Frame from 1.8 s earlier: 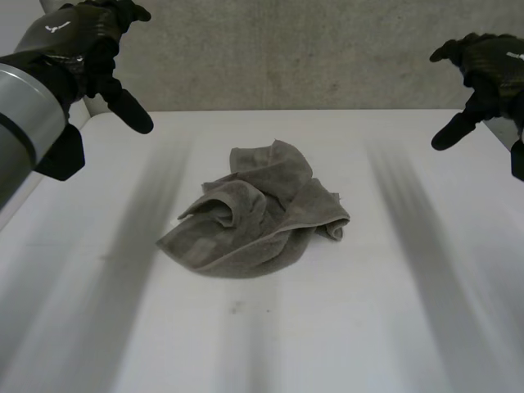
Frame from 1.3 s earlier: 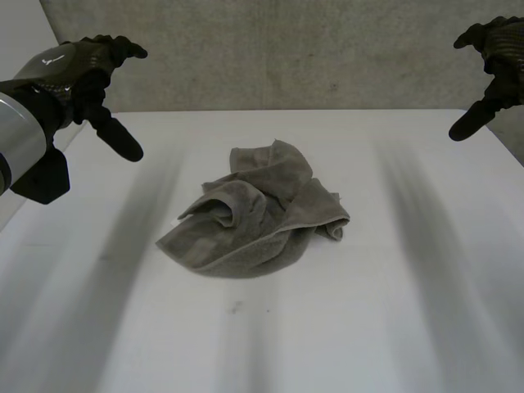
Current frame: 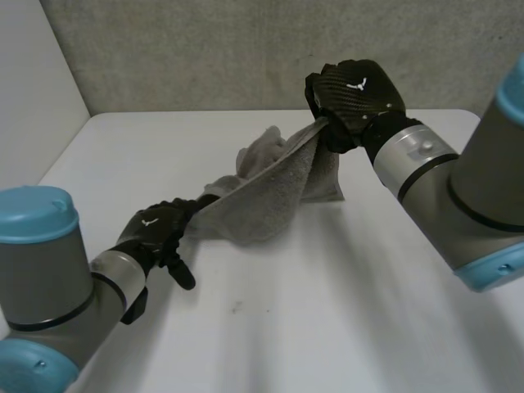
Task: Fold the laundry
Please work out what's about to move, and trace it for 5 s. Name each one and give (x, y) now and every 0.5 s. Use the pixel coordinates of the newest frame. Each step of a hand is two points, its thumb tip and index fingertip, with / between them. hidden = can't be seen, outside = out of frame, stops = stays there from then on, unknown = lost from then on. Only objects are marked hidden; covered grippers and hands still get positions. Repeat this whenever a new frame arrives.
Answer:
gray towel: (270, 188) (282, 205) (291, 217) (286, 228) (270, 157) (254, 29) (295, 198) (244, 187) (230, 182) (224, 173) (282, 171)
left robot hand: (191, 285)/(217, 197) (198, 271)/(213, 204) (212, 279)/(224, 229) (200, 268)/(217, 236) (166, 183)/(183, 159) (128, 63)/(141, 39) (153, 197)/(167, 174) (145, 123)/(161, 89) (159, 89)/(175, 50) (149, 79)/(164, 38) (106, 149)/(126, 120)
right robot hand: (330, 141)/(318, 120) (343, 153)/(331, 131) (347, 168)/(334, 147) (343, 231)/(328, 204) (345, 199)/(330, 167) (352, 82)/(337, 49) (337, 242)/(323, 218) (370, 263)/(358, 226) (345, 269)/(334, 229) (345, 231)/(338, 208) (483, 129)/(474, 112)

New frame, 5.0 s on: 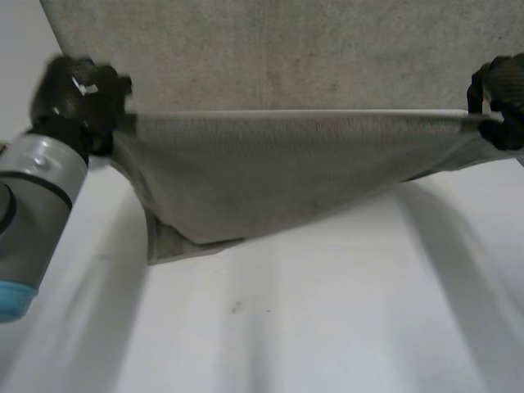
gray towel: (282, 171) (296, 170) (273, 122) (273, 211) (272, 227) (270, 223) (270, 223) (270, 223) (273, 223) (270, 228) (267, 234)
left robot hand: (106, 149)/(126, 120) (147, 131)/(162, 103) (137, 122)/(149, 101) (116, 256)/(132, 236) (131, 222)/(145, 203) (150, 182)/(165, 157) (140, 185)/(158, 118) (141, 207)/(155, 132) (140, 212)/(154, 137) stops
right robot hand: (483, 129)/(474, 112) (431, 114)/(421, 92) (408, 116)/(394, 90) (422, 253)/(393, 231) (404, 222)/(383, 202) (384, 185)/(368, 159) (415, 221)/(397, 173) (429, 253)/(417, 223) (437, 243)/(429, 227) (343, 239)/(329, 218) (249, 235)/(228, 208)

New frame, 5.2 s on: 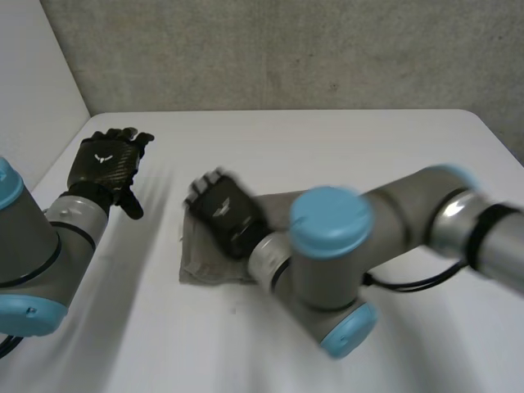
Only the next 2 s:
gray towel: (266, 236) (266, 235) (263, 234) (243, 242) (243, 242)
left robot hand: (138, 215)/(153, 138) (155, 225)/(172, 147) (152, 222)/(169, 143) (160, 220)/(175, 139) (217, 263)/(230, 190)
right robot hand: (211, 233)/(188, 205) (357, 266)/(337, 217) (325, 234)/(311, 209) (220, 272)/(186, 232) (282, 247)/(257, 183)

